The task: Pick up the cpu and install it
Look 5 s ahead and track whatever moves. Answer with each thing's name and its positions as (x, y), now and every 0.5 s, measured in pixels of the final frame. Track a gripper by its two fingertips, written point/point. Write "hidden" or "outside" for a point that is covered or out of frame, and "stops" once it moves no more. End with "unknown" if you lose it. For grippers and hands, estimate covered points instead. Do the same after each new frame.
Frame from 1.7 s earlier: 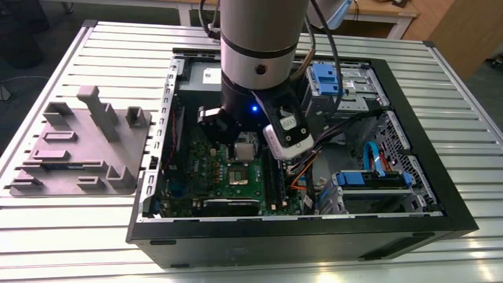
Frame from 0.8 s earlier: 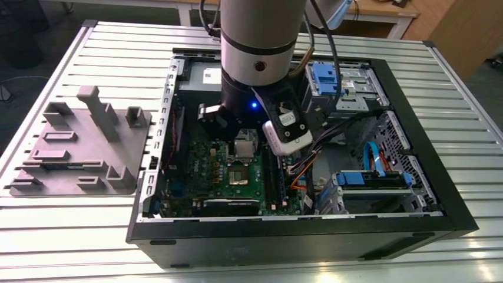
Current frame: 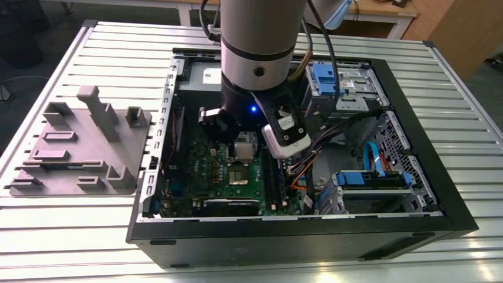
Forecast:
square silver CPU: (244, 151) (244, 152) (244, 153) (244, 155) (244, 156) (244, 157) (244, 158) (244, 160) stops
gripper: (258, 156)/(236, 156) (258, 156)/(236, 156) (258, 158)/(236, 159) (258, 160)/(236, 160) (258, 161)/(236, 161) (257, 162)/(236, 162) (257, 163)/(236, 163) (257, 165)/(236, 166) (257, 167)/(236, 167) stops

